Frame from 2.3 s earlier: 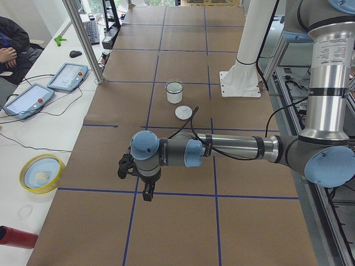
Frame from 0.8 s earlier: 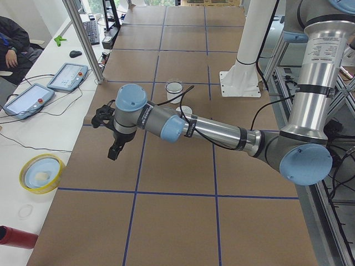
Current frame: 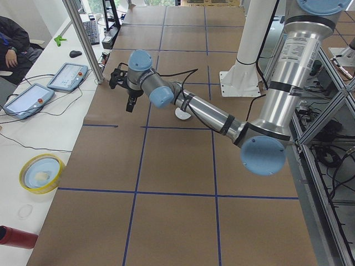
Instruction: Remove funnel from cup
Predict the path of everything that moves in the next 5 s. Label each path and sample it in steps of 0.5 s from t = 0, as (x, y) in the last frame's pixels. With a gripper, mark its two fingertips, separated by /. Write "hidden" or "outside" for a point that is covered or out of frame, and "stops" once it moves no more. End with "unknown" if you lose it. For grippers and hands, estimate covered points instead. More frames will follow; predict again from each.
clear funnel: hidden hidden (174, 86) (174, 86) (174, 86) (174, 86) (174, 86) (174, 85) (164, 81) (151, 75) (138, 70)
robot's left gripper: (134, 106)/(138, 91) (158, 84)/(156, 72) (173, 81)/(169, 72) (174, 85)/(170, 76) (173, 86)/(170, 77) (172, 85)/(169, 77) (172, 84)/(170, 79) (172, 82)/(172, 81) (173, 73)/(173, 73) (158, 60)/(158, 60) (131, 63)/(131, 62)

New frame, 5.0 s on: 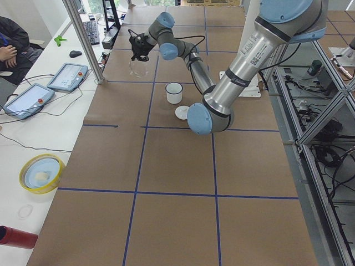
clear funnel: (138, 69) (128, 88) (120, 104) (123, 108) stops
robot's left gripper: (133, 62)/(132, 61) (115, 88)/(114, 87) (117, 102)/(117, 101) (120, 103)/(119, 102) (122, 97)/(117, 89) (140, 90)/(137, 76) (164, 96)/(164, 84) (184, 104)/(184, 93) (188, 109)/(188, 98) (188, 112)/(187, 102) (186, 113)/(186, 103)

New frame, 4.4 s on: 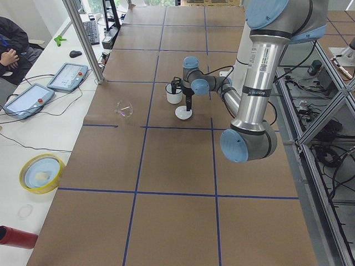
white round lid: (184, 112) (184, 112) (184, 112) (184, 112) (184, 112) (184, 112) (184, 112) (182, 110) (177, 103) (172, 96) (172, 92)
robot's left gripper: (188, 112)/(188, 101) (187, 113)/(186, 103) (185, 113)/(184, 104) (183, 113)/(183, 105) (182, 115)/(182, 106) (182, 114)/(182, 105) (182, 113)/(182, 108) (182, 111)/(182, 107) (181, 107)/(180, 103) (170, 92)/(169, 88) (170, 80)/(169, 77)

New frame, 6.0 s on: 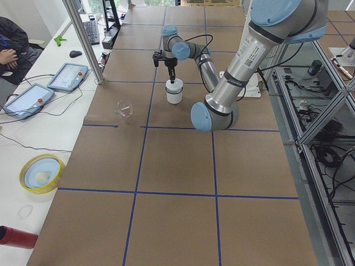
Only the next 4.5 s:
robot's left gripper: (173, 84)/(173, 81) (174, 85)/(174, 82) (173, 86)/(173, 83) (173, 86)/(172, 83) (169, 85)/(167, 76) (152, 87)/(154, 77) (122, 128)/(133, 116) (143, 187)/(152, 168) (153, 194)/(160, 174) (153, 195)/(160, 174)

